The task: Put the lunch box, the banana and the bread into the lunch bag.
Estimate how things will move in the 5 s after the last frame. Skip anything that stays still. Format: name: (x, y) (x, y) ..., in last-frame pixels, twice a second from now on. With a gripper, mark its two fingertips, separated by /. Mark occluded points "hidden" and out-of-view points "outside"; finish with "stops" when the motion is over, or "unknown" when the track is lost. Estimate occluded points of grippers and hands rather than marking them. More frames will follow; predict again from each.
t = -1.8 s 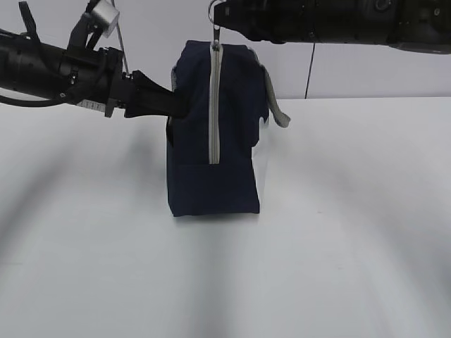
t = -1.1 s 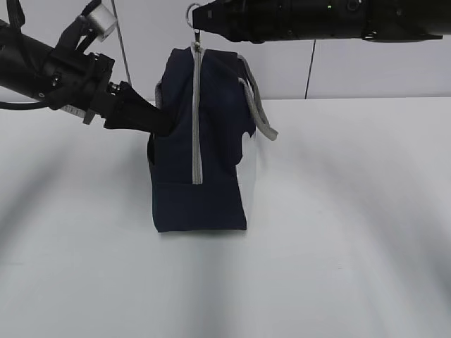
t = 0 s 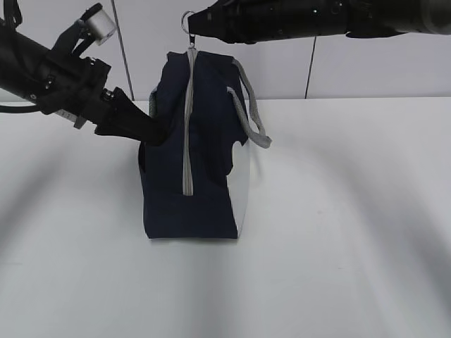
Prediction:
navy and white lunch bag: (195, 147) (197, 146) (198, 148) (199, 149) (200, 151) (200, 152) (200, 152) (200, 152) (200, 152) (201, 153) (204, 150)
robot's left gripper: (166, 139)/(166, 139) (164, 144)/(164, 144) (161, 148)/(161, 148) (159, 152)/(159, 152) (164, 127)/(167, 129) (134, 49)/(152, 41) (145, 42)/(160, 23) (169, 59)/(183, 41) (178, 68)/(191, 53) (182, 68)/(191, 59) (186, 64)/(186, 64)
robot's right gripper: (194, 24)/(194, 24) (207, 24)/(207, 24) (205, 41)/(205, 41) (206, 51)/(206, 51) (203, 44)/(203, 44) (204, 49)/(204, 49) stops

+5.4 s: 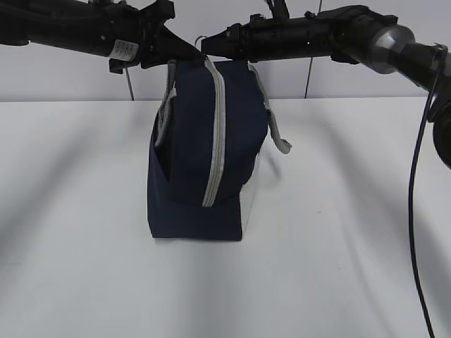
robot's left gripper: (196, 53)/(197, 52) (192, 59)/(193, 59) (191, 61)/(191, 60) (193, 61)/(193, 61) (195, 61)/(196, 60) (193, 61)/(196, 60) (172, 65)/(188, 53) (131, 56)/(152, 49) (96, 77)/(120, 72) (72, 82)/(97, 77) (3, 150)/(31, 149)
robot's right gripper: (203, 48)/(203, 48) (210, 44)/(210, 44) (216, 46)/(216, 46) (213, 59)/(213, 59) (216, 80)/(216, 80) (218, 78)/(221, 80) (216, 41)/(230, 47) (215, 11)/(229, 22) (237, 11)/(255, 24) (276, 23)/(301, 31) (249, 51)/(279, 54)

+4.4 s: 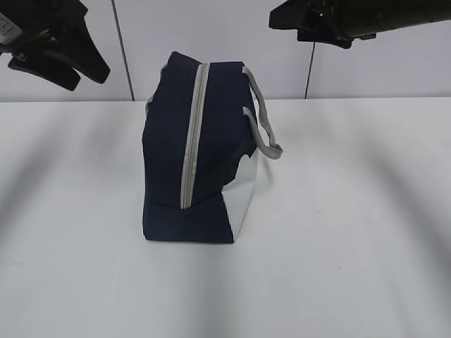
robot's left gripper: (83, 83)/(106, 77) (17, 135)/(45, 133) outside outside outside outside outside outside outside stops
robot's right gripper: (270, 24)/(294, 32) (265, 42)/(293, 47) (226, 84)/(259, 77) (262, 115)/(294, 98) (283, 69)/(318, 52) (332, 142)/(367, 123) (371, 192)/(403, 162) outside outside stops

